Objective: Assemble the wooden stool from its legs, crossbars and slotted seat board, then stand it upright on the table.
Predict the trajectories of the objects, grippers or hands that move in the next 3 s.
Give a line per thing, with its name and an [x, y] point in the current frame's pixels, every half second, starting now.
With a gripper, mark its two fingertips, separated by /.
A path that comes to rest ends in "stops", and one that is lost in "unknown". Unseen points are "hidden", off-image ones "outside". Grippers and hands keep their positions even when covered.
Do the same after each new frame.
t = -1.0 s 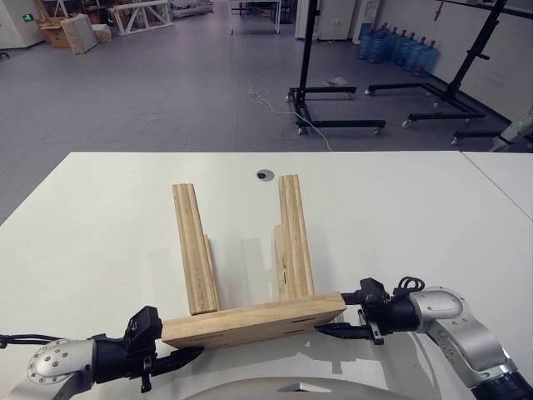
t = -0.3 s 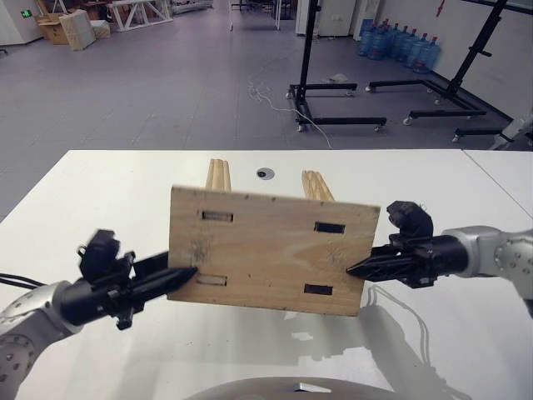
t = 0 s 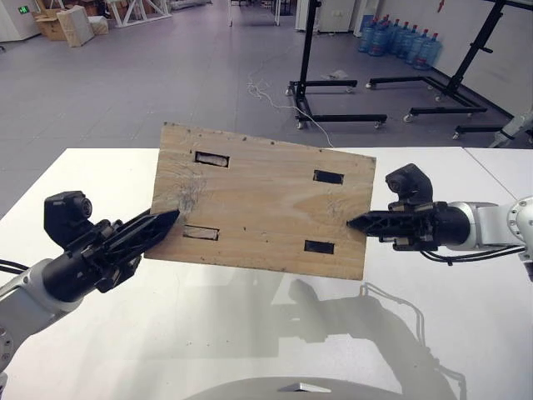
wooden stool: [263, 201] [240, 180] [247, 180] [269, 182] [265, 189] [265, 179] [266, 163]
left gripper: [179, 211]/[165, 206] [180, 178]/[173, 188] [187, 160]/[182, 175] [197, 169]/[192, 174] [217, 191]/[205, 189] [235, 213]/[212, 206] [236, 202]/[208, 196]
right gripper: [346, 223]/[350, 220] [314, 172]/[317, 184] [313, 154]/[315, 170] [342, 151]/[338, 170] [345, 191]/[335, 208] [318, 226]/[311, 235] [302, 182]/[303, 192]

